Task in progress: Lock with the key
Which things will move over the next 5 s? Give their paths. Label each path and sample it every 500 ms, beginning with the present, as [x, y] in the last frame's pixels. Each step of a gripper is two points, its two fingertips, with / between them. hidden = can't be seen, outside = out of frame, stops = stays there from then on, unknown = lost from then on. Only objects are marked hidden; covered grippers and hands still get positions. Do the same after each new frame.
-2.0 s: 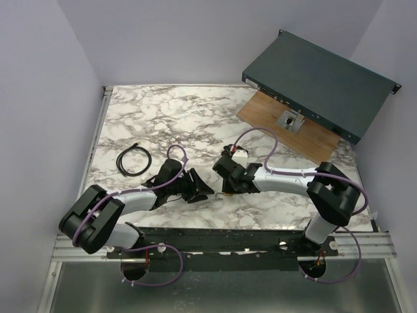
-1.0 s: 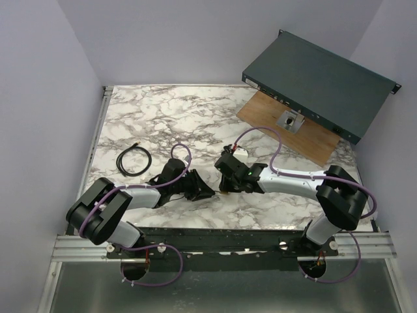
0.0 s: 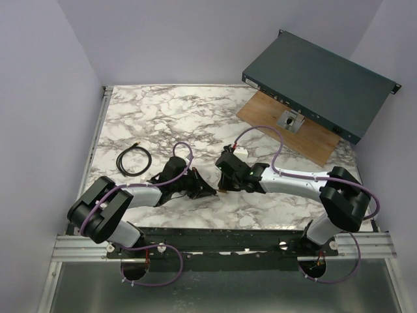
brass padlock: [221, 191] [222, 168] [216, 138] [209, 147] [208, 150] [207, 153] [207, 153] [206, 151] [206, 150] stops
robot's left gripper: [216, 192]/[216, 192] [220, 165]/[220, 165] [209, 136]/[209, 136] [200, 147]/[200, 147] [196, 151]/[196, 151] [197, 151]/[197, 151] [197, 151]/[197, 151] [197, 150]/[197, 150] [197, 147]/[197, 148] [193, 144]/[194, 149] [191, 145]/[192, 146]
robot's right gripper: [220, 184]/[227, 185] [216, 154]/[234, 152] [220, 140]/[230, 125] [213, 163]/[214, 144] [212, 168]/[209, 151] [208, 161]/[206, 149] [206, 156]/[205, 148] [205, 154]/[204, 146] [205, 148]/[205, 147] stops

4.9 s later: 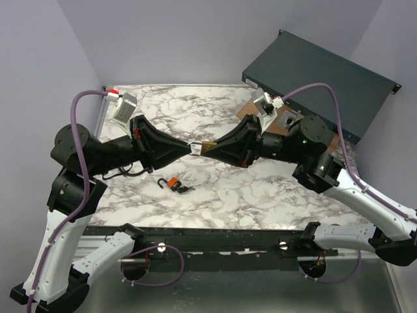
brass padlock: [204, 149] [204, 151] [201, 149] [200, 146] [198, 143] [195, 137] [197, 135] [199, 133] [199, 132] [197, 129] [194, 126]
robot's left gripper: [191, 145]/[192, 147] [191, 146]/[191, 146] [190, 147]/[190, 147] [191, 143]/[191, 143] [191, 140]/[191, 140] [190, 136]/[190, 136] [194, 134]/[194, 134] [198, 133]/[198, 133] [198, 131]/[198, 131] [196, 130]/[196, 130] [193, 126]/[193, 126]
robot's right gripper: [204, 150]/[204, 148] [204, 153]/[204, 151] [200, 152]/[200, 151] [198, 149]/[198, 147] [197, 144]/[197, 143] [193, 140]/[194, 139] [194, 137]/[196, 135] [196, 136]/[197, 135] [195, 134]/[197, 133] [193, 132]/[194, 131] [188, 129]/[189, 127]

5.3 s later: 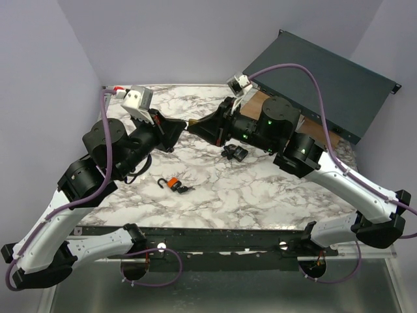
brass padlock: [192, 125] [186, 123] [182, 121] [203, 128] [208, 120] [211, 111] [211, 109] [205, 126] [202, 147] [210, 149] [216, 150]
robot's left gripper: [191, 125]/[191, 125] [186, 124]/[186, 124] [183, 121]/[183, 121] [202, 130]/[202, 130] [209, 122]/[209, 122] [213, 105]/[213, 105] [214, 112]/[214, 112] [209, 127]/[209, 127] [204, 148]/[204, 148] [214, 152]/[214, 152] [208, 155]/[208, 155]
robot's right gripper: [186, 128]/[187, 126] [179, 127]/[181, 126] [177, 125]/[178, 123] [196, 131]/[197, 129] [199, 125]/[201, 124] [202, 109]/[203, 108] [201, 111]/[202, 109] [197, 127]/[199, 126] [197, 152]/[202, 147] [203, 160]/[215, 144] [213, 168]/[222, 148]

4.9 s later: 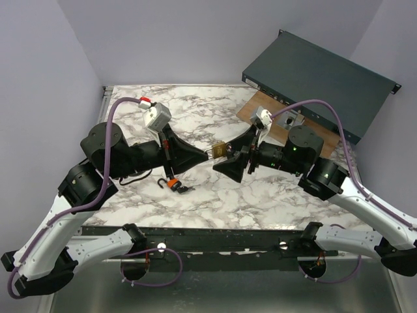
brass padlock: [217, 151] [211, 149] [205, 168] [207, 173] [210, 171] [210, 170] [209, 170] [207, 169] [203, 162] stops
small silver key: [229, 148] [223, 145] [217, 166] [220, 173] [222, 171] [223, 170] [221, 170] [219, 171] [217, 163] [218, 163] hidden
robot's left gripper: [209, 156]/[209, 156] [203, 154]/[203, 154] [195, 170]/[195, 170] [197, 176]/[197, 176] [200, 174]/[200, 174] [200, 173]/[200, 173] [200, 172]/[200, 172] [197, 167]/[197, 167] [195, 160]/[195, 160] stops
robot's right gripper: [214, 165]/[224, 145] [220, 175]/[226, 154] [226, 170]/[230, 148] [225, 178]/[223, 158] [223, 175]/[220, 162] [221, 173]/[219, 163] [220, 171]/[219, 167] [221, 168]/[221, 167] [226, 173]/[226, 153] [216, 166]/[216, 151] [214, 163]/[214, 157]

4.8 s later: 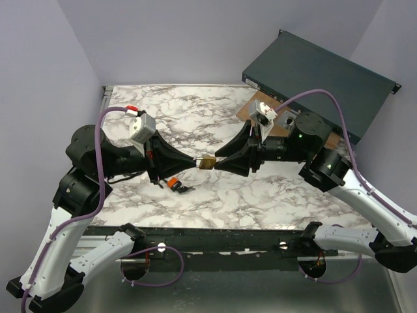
brass padlock: [206, 162] [204, 157] [201, 152] [213, 155] [224, 158] [237, 168] [251, 179] [260, 186] stops
robot's left gripper: [197, 161]/[197, 161] [197, 158]/[197, 158] [193, 149]/[193, 149] [196, 135]/[196, 135] [212, 150]/[212, 150] [250, 171]/[250, 171] [258, 181]/[258, 181] [245, 181]/[251, 179] [230, 173]/[235, 171] [226, 168]/[231, 166] [177, 158]/[190, 153]
robot's right gripper: [215, 165]/[215, 154] [215, 161]/[215, 160] [226, 161]/[226, 161] [225, 148]/[225, 148] [248, 147]/[248, 147] [266, 159]/[266, 159] [269, 171]/[269, 172] [264, 178]/[264, 178] [257, 182]/[258, 182] [253, 181]/[260, 184] [209, 177]/[224, 175]

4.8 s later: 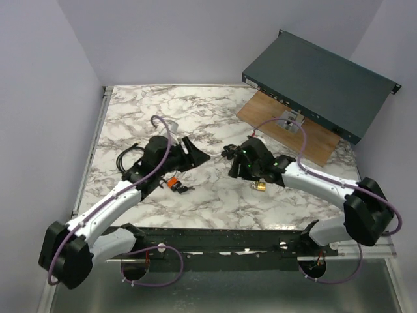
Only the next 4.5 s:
orange padlock with keys: [173, 185] [173, 185] [173, 185] [175, 184] [182, 182] [196, 180] [209, 177] [218, 176] stops
robot's left gripper: [200, 160]/[209, 157] [153, 164]/[169, 155] [146, 168]/[161, 158] [145, 168]/[161, 157] [154, 164]/[167, 157] [181, 150]/[189, 155] [195, 157]/[196, 167] [201, 168]/[200, 175] [204, 172]/[203, 178] [204, 174]/[204, 178]
robot's right gripper: [230, 173]/[243, 175] [183, 178]/[198, 170] [168, 189]/[183, 175] [171, 185]/[181, 176] [193, 184]/[201, 177] [203, 169]/[212, 162] [214, 178]/[220, 169] stops

